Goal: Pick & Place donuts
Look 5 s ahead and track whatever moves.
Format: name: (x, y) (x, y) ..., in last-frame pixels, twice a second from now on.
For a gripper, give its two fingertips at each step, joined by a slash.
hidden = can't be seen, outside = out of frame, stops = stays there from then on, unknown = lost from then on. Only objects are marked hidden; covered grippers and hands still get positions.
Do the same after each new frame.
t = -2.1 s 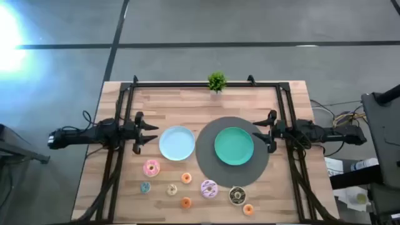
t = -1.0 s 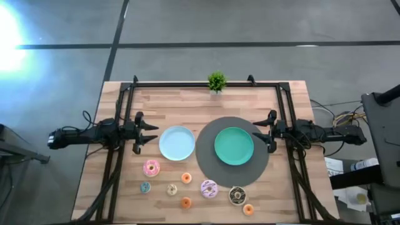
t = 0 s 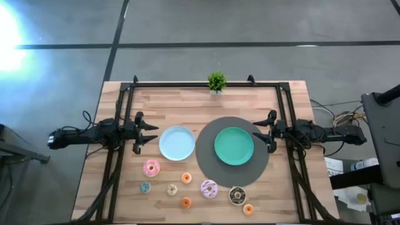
chocolate donut with white drizzle: (238, 196) (238, 196) (238, 196) (238, 196) (238, 196) (238, 196) (238, 196) (238, 194) (234, 186) hidden hidden
robot's right gripper: (252, 133)/(252, 125) (252, 133)/(252, 125) (253, 132)/(251, 132) (250, 137)/(248, 139) (250, 175)/(255, 171) (240, 195)/(245, 188) (239, 196)/(243, 189) (238, 194)/(242, 187) (235, 184)/(235, 184) (242, 145)/(242, 144) (239, 136)/(239, 136)

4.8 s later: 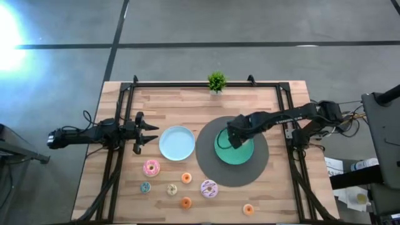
purple striped donut: (209, 189) (209, 189) (209, 189) (209, 189) (209, 189) (209, 189) (209, 190) (210, 190) (211, 191) (225, 175) (242, 155)
robot's right gripper: (242, 136)/(242, 135) (239, 134)/(242, 131) (238, 132)/(241, 124) (226, 150)/(227, 141) (214, 176)/(213, 167) (208, 190)/(206, 181) (208, 188)/(208, 184) (210, 186)/(210, 180) (211, 190)/(211, 179) (212, 185)/(212, 182) (239, 154)/(240, 152)

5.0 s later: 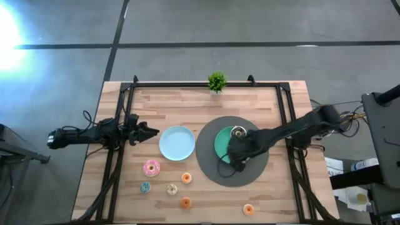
small yellow-orange donut: (248, 209) (248, 209) (248, 209) (248, 209) hidden hidden hidden (233, 183) (216, 154) (199, 120) (195, 116)
robot's left gripper: (159, 132)/(158, 134) (159, 132)/(158, 134) (159, 132)/(158, 134) (159, 132)/(158, 134) (159, 132)/(158, 134) (159, 132)/(158, 134) (159, 132)/(158, 134) (159, 132)/(158, 134) (158, 130)/(157, 131) (159, 125)/(157, 128) (171, 121)/(172, 127)
robot's right gripper: (239, 154)/(240, 152) (244, 150)/(245, 148) (240, 151)/(245, 144) (228, 162)/(229, 152) (238, 186)/(239, 177) (249, 210)/(249, 200) (249, 212)/(249, 204) (242, 202)/(243, 201) (216, 153)/(217, 153) (200, 119)/(200, 119) (196, 114)/(196, 114)

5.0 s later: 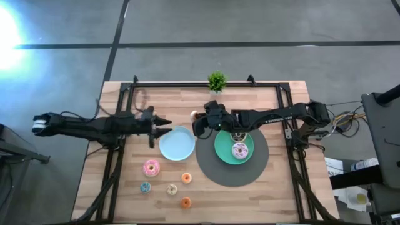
small yellow-orange donut: (195, 116) (194, 113) (193, 113) (193, 114) (192, 114) (191, 115) (183, 118) (171, 124) hidden hidden (171, 137)
robot's left gripper: (171, 121)/(172, 127) (186, 119)/(187, 125) (188, 113)/(190, 119) (187, 112)/(190, 117) (188, 111)/(190, 116) (187, 111)/(189, 114) (185, 116)/(185, 116) (168, 130)/(168, 130) (169, 133)/(169, 133) (170, 135)/(170, 139) (164, 140)/(163, 145)
robot's right gripper: (196, 114)/(196, 114) (194, 113)/(194, 113) (194, 113)/(194, 113) (194, 113)/(194, 113) (192, 114)/(193, 114) (192, 115)/(193, 115) (193, 118)/(198, 114) (203, 117)/(209, 110) (202, 118)/(209, 112) (202, 118)/(209, 112) (199, 145)/(203, 139)

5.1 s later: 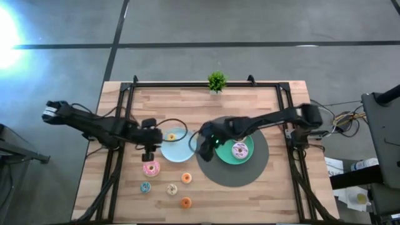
small donut with red icing: (186, 178) (186, 178) hidden hidden hidden (189, 157) (181, 124) (179, 119) stops
robot's left gripper: (161, 140)/(161, 145) (156, 140)/(157, 145) (157, 138)/(157, 144) (157, 138)/(158, 143) (157, 138)/(158, 143) (158, 137)/(159, 142) (170, 127)/(172, 132) (176, 123)/(180, 128) (175, 116)/(179, 121) (178, 117)/(182, 121) (179, 118)/(181, 120)
robot's right gripper: (199, 152)/(202, 146) (190, 167)/(190, 159) (189, 189)/(185, 181) (190, 186)/(187, 180) (188, 183)/(187, 180) (189, 161)/(189, 161) (181, 124)/(181, 124) (180, 118)/(180, 118) stops

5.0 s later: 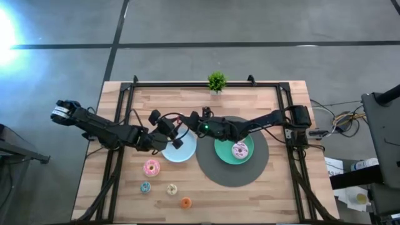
small donut with red icing: (179, 118) (173, 128) (170, 146) (169, 148) stops
pink sprinkled donut: (151, 168) (151, 168) (151, 168) (151, 168) (151, 168) (151, 168) (153, 167) (161, 161) (179, 152) (196, 148) (201, 149)
robot's left gripper: (179, 118)/(181, 120) (174, 123)/(174, 123) (171, 147)/(171, 147) (169, 148)/(169, 150) (164, 148)/(163, 153) (150, 159)/(150, 164) (151, 161)/(152, 166) (156, 161)/(156, 161) (180, 144)/(180, 144) (196, 144)/(196, 144) (200, 144)/(200, 144)
robot's right gripper: (179, 117)/(180, 118) (180, 126)/(184, 126) (204, 115)/(210, 114) (206, 115)/(211, 115) (206, 116)/(211, 116) (205, 117)/(211, 117) (205, 117)/(211, 117) (205, 125)/(209, 124) (208, 147)/(212, 147) (204, 148)/(209, 146) (202, 149)/(207, 148)

